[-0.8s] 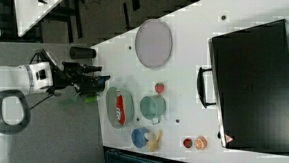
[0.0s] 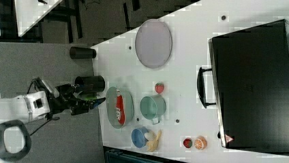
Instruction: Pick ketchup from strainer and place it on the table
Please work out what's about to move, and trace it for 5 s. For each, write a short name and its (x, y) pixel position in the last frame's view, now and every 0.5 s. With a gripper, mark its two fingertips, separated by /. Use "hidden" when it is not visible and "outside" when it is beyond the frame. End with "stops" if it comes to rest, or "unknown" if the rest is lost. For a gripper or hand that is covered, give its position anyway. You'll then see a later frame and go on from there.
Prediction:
red ketchup bottle: (120, 109) (120, 109) (120, 109) (120, 109) (119, 109) (117, 109) (114, 110) (110, 104) (105, 90) (101, 76) (131, 66)
black robot gripper: (92, 89)/(106, 99) (92, 99)/(102, 105) (92, 110)/(98, 111) (104, 114)/(109, 113) (115, 114)/(119, 114) (114, 115)/(119, 116) (113, 116)/(118, 117) (110, 111)/(115, 112) (104, 97)/(109, 99) (99, 83)/(105, 86) (128, 75)/(135, 80)

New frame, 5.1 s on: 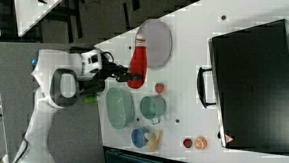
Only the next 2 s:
red ketchup bottle: (138, 63) (150, 73) (163, 83) (170, 88) (170, 88)
black robot gripper: (135, 73)/(142, 78) (146, 80)/(153, 85) (158, 86)/(164, 92) (147, 81)/(156, 88) (126, 70)/(138, 80)

